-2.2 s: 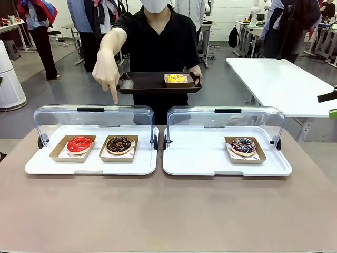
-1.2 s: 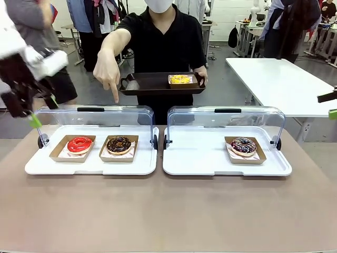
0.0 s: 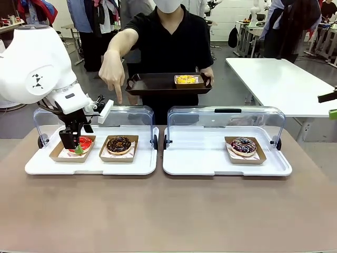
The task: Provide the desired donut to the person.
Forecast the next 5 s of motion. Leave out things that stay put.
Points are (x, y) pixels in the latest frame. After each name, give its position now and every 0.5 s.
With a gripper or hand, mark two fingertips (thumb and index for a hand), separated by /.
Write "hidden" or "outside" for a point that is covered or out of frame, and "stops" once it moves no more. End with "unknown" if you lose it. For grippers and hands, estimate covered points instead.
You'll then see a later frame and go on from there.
robot's left gripper: (80, 153)/(90, 134) (80, 153)/(90, 135) (89, 167)/(100, 150) (95, 168)/(105, 152) (95, 168)/(105, 153) (97, 166)/(105, 151) (98, 166)/(106, 152) (102, 164)/(104, 160) (103, 162)/(104, 161) (104, 160)/(104, 160) (100, 160)/(100, 159)

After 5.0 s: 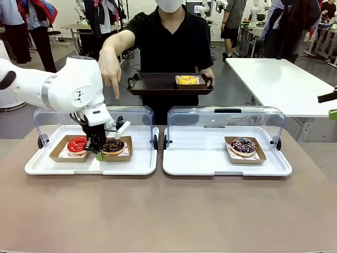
chocolate donut in cardboard box: (114, 148) (107, 145) (105, 126) (105, 119) (105, 117) (107, 111) (114, 97) (120, 83) (124, 77) (125, 81) (125, 85)
black serving tray: (170, 84) (170, 85) (169, 85) (168, 84) (166, 83) (165, 85) (162, 89) (160, 94) (158, 96) stops
yellow donut in cardboard box: (190, 82) (191, 83) (190, 83) (189, 82) (188, 81) (187, 83) (186, 88) (186, 93) stops
hand on the left: (119, 81)/(117, 99) (123, 75)/(120, 82) (130, 75)/(128, 84) (130, 74)/(128, 84) (128, 73)/(126, 84) (125, 76)/(123, 86) (120, 82)/(118, 91) (114, 88)/(113, 96) (111, 91)/(109, 98) (110, 90)/(108, 98) (108, 89)/(107, 97)
hand on the right: (206, 74)/(209, 84) (207, 76)/(210, 85) (207, 76)/(209, 85) (206, 75)/(208, 84) (205, 74)/(208, 83) (205, 75)/(208, 85) (205, 79)/(209, 90) (205, 82)/(210, 95) stops
robot's left gripper: (100, 160)/(100, 159) (88, 157)/(88, 157) (82, 140)/(82, 140) (81, 131)/(81, 130) (82, 130)/(82, 130) (82, 130)/(82, 130) (82, 130)/(82, 130) (91, 98)/(92, 98) (107, 88)/(107, 88) (106, 91)/(107, 91) (108, 93)/(108, 93)

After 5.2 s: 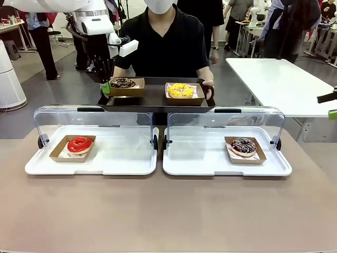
chocolate donut in cardboard box: (125, 87) (129, 87) (131, 86) (132, 89) (132, 92) (130, 93) (128, 93) (127, 89) (138, 83) (166, 78) (202, 74)
black serving tray: (156, 94) (155, 94) (155, 94) (156, 95) (156, 96) (156, 96) (153, 96) (153, 92) (164, 87) (189, 80) (218, 74)
yellow donut in cardboard box: (184, 94) (183, 93) (182, 93) (183, 94) (184, 96) (183, 96) (181, 95) (180, 91) (188, 84) (209, 76) (232, 68)
hand on the left: (108, 89)/(106, 97) (107, 88)/(106, 96) (106, 88)/(106, 96) (107, 88)/(106, 98) (107, 89)/(107, 98) (108, 89)/(106, 99) (105, 87)/(104, 98) (104, 80)/(104, 93) (115, 77)/(116, 89) (145, 75)/(148, 86) (185, 73)/(189, 81)
hand on the right: (204, 83)/(209, 95) (203, 83)/(208, 95) (202, 82)/(207, 95) (202, 83)/(207, 96) (203, 85)/(208, 98) (203, 85)/(208, 98) (201, 84)/(206, 97) (200, 80)/(205, 93) (204, 76)/(210, 87) (216, 69)/(223, 76) (225, 61)/(232, 64)
robot's left gripper: (108, 93)/(108, 93) (111, 94)/(112, 93) (116, 92)/(116, 91) (115, 95)/(115, 95) (109, 95)/(120, 88) (109, 94)/(120, 87) (105, 91)/(118, 83) (69, 94)/(85, 82) (36, 118)/(54, 103) stops

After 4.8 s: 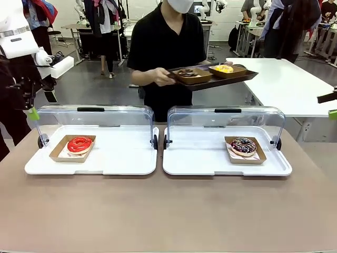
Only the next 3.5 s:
chocolate donut in cardboard box: (191, 75) (220, 72) (247, 73) (269, 79) (284, 85) (294, 93) stops
black serving tray: (211, 76) (228, 71) (247, 70) (265, 75) (278, 82) (289, 90) stops
yellow donut in cardboard box: (227, 71) (238, 65) (248, 64) (261, 69) (273, 75) (283, 82) stops
hand on the left: (170, 73)/(175, 82) (208, 73)/(209, 80) (242, 76)/(243, 82) (270, 82)/(271, 86) (287, 90)/(288, 94) (300, 99)/(300, 104) stops
hand on the right: (225, 63)/(232, 67) (225, 58)/(232, 59) (231, 57)/(235, 60) (243, 62)/(243, 66) (256, 69)/(253, 73) (269, 77)/(263, 80) stops
robot's left gripper: (36, 119)/(53, 104) (33, 116)/(50, 101) outside/(8, 93) outside outside outside stops

